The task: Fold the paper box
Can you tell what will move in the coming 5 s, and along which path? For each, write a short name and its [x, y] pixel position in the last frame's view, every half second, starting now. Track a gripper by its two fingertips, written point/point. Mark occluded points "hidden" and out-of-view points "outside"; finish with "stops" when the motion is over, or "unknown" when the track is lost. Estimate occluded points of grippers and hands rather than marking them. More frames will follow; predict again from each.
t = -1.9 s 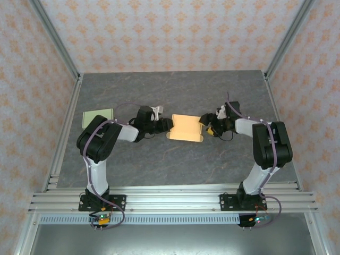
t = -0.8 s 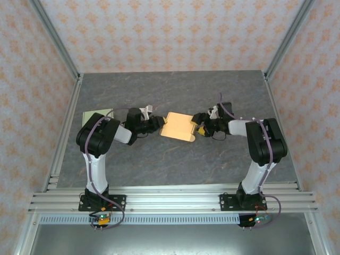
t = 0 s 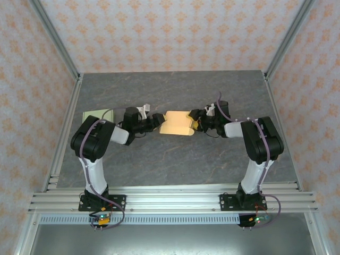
orange paper box: [177, 124] [178, 123] [182, 130] [182, 132] [181, 127] [180, 126] [179, 132] [179, 135] [179, 135] [177, 132] [177, 131]
robot's left gripper: [161, 123]/[166, 118] [162, 120]/[171, 130] [167, 130]/[173, 145] [170, 134]/[173, 143] [170, 128]/[172, 135] [170, 129]/[172, 137] [169, 131]/[171, 139] [169, 132]/[171, 140] [170, 133]/[172, 141] [170, 130]/[173, 138] [170, 126]/[173, 135]
robot's right gripper: [187, 116]/[190, 122] [187, 115]/[190, 122] [188, 125]/[192, 132] [189, 126]/[192, 134] [196, 116]/[199, 127] [202, 124]/[211, 122] [195, 127]/[202, 122] [191, 125]/[196, 121] [191, 124]/[196, 121] [190, 120]/[191, 119] [191, 122]/[192, 121]

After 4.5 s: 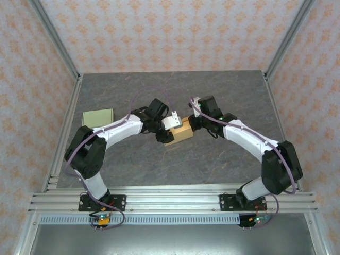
robot's left gripper: [170, 130]/[173, 138] [170, 126]/[173, 135] [167, 124]/[173, 133] [149, 119]/[160, 125] [150, 119]/[159, 122] [149, 120]/[157, 123] [153, 122]/[161, 127] [144, 115]/[156, 120] [154, 109]/[165, 113] [159, 121]/[168, 126] [159, 123]/[169, 128]
robot's right gripper: [190, 120]/[191, 119] [191, 122]/[192, 121] [190, 123]/[191, 122] [192, 123]/[192, 123] [191, 124]/[192, 124] [192, 123]/[193, 123] [193, 123]/[194, 123] [193, 122]/[194, 122] [191, 122]/[192, 122] [191, 125]/[199, 124] [190, 117]/[201, 116]

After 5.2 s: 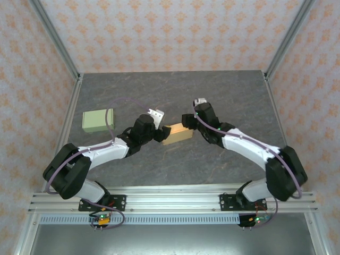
robot's left gripper: [159, 123]/[169, 128] [159, 124]/[169, 129] [160, 123]/[170, 129] [162, 123]/[171, 129] [158, 126]/[168, 131] [158, 125]/[168, 130] [157, 124]/[168, 127] [156, 127]/[166, 130] [159, 130]/[169, 135] [143, 124]/[160, 133] [96, 118]/[118, 116]
robot's right gripper: [185, 117]/[196, 116] [187, 121]/[199, 118] [187, 124]/[198, 120] [183, 122]/[194, 117] [182, 121]/[193, 117] [175, 120]/[185, 115] [175, 121]/[185, 116] [177, 116]/[188, 111] [201, 99]/[218, 107] [209, 101]/[229, 107] [229, 108]/[252, 111]

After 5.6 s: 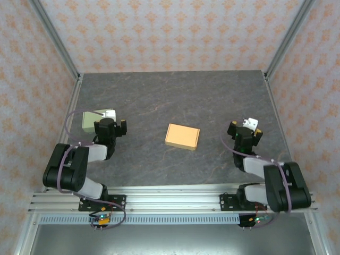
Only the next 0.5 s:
robot's right gripper: [237, 123]/[256, 129] [234, 117]/[252, 123]

